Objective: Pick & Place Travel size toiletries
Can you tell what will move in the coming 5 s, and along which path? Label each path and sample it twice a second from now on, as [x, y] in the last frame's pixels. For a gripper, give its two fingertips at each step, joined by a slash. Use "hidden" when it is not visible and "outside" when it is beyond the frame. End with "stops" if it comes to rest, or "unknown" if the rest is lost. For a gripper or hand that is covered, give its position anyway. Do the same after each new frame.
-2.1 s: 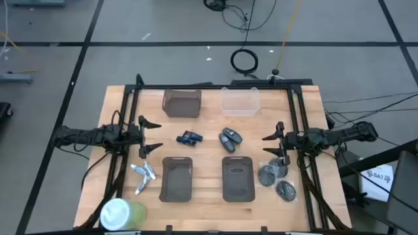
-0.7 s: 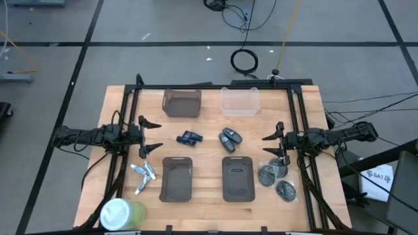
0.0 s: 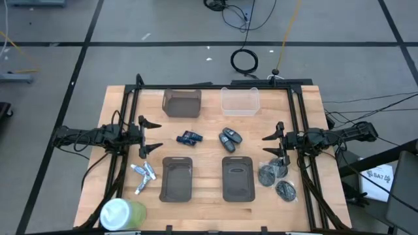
black disc in plastic wrap: [278, 168] [278, 168] [278, 168] [278, 168] [278, 168] [278, 168] [278, 168] [276, 168] [275, 168] [268, 161] [260, 152]
robot's right gripper: [262, 148]/[262, 140] [263, 148]/[261, 140] [264, 145]/[262, 139] [271, 147]/[267, 140] [266, 162]/[263, 150] [278, 170]/[283, 163] [276, 170]/[282, 165] [278, 169]/[281, 167] [278, 167]/[278, 166] [273, 158]/[273, 158] [268, 147]/[268, 147]

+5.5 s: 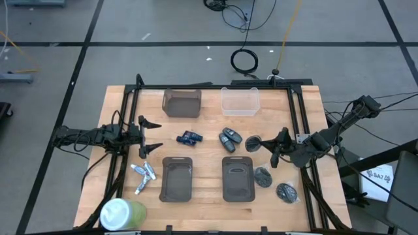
black disc in plastic wrap: [253, 144] [246, 156] [239, 168] [234, 178] [235, 176] stops
robot's right gripper: [260, 141]/[260, 141] [254, 159]/[254, 159] [246, 168]/[246, 168] [239, 174]/[239, 174] [241, 176]/[241, 176] [240, 176]/[241, 175] [246, 183]/[247, 177] [275, 194]/[278, 191] [280, 196]/[284, 192] stops

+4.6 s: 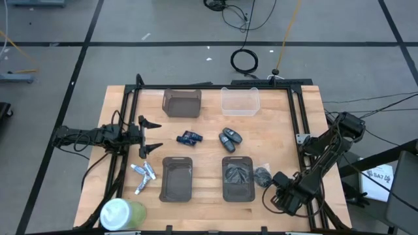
black disc in plastic wrap: hidden hidden hidden hidden hidden hidden hidden [277, 201] [265, 208] [254, 206] [244, 197]
robot's right gripper: [279, 195]/[282, 192] [278, 196]/[282, 192] [280, 196]/[283, 194] [282, 195]/[282, 195] [282, 195]/[282, 195] [282, 196]/[282, 196] [282, 198]/[282, 198] [274, 206]/[274, 206] [263, 215]/[263, 215] [251, 209]/[251, 209] [242, 205]/[242, 205]

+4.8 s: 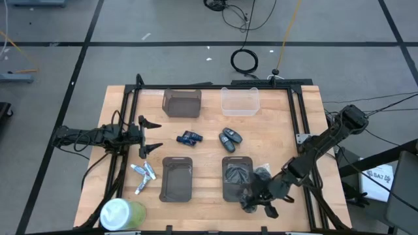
black disc in plastic wrap: [248, 201] [238, 191] [233, 179] [233, 175] [234, 174] [234, 174] [234, 174] [234, 174] [234, 174] [234, 174] [234, 183]
robot's right gripper: [246, 206]/[246, 206] [236, 196]/[236, 196] [230, 184]/[230, 184] [232, 180]/[232, 180] [232, 177]/[232, 177] stops

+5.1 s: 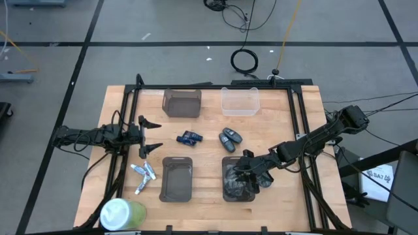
black disc in plastic wrap: [263, 177] [263, 177] [263, 177] [263, 177] [267, 180] [270, 182] stops
robot's right gripper: [234, 180]/[234, 174] [238, 185]/[238, 178] [264, 177]/[267, 171] [262, 179]/[265, 174] [268, 179]/[272, 172] [273, 179]/[276, 175] [274, 178]/[275, 176] [274, 177]/[274, 177] stops

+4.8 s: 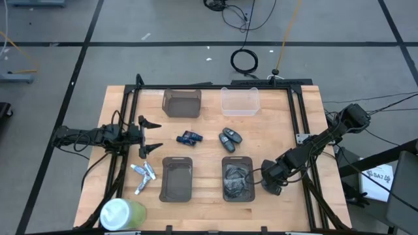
black disc in plastic wrap: [270, 182] [270, 181] [266, 183] [263, 188] [262, 194] [259, 192] [247, 181] [235, 172] stops
robot's right gripper: [275, 179]/[275, 179] [273, 181]/[273, 181] [268, 180]/[268, 180] [265, 187]/[265, 187] [264, 191]/[264, 191] [264, 192]/[264, 192] [246, 186]/[246, 186] [234, 167]/[234, 167] [233, 169]/[233, 169] [237, 171]/[237, 171] [238, 171]/[238, 171]

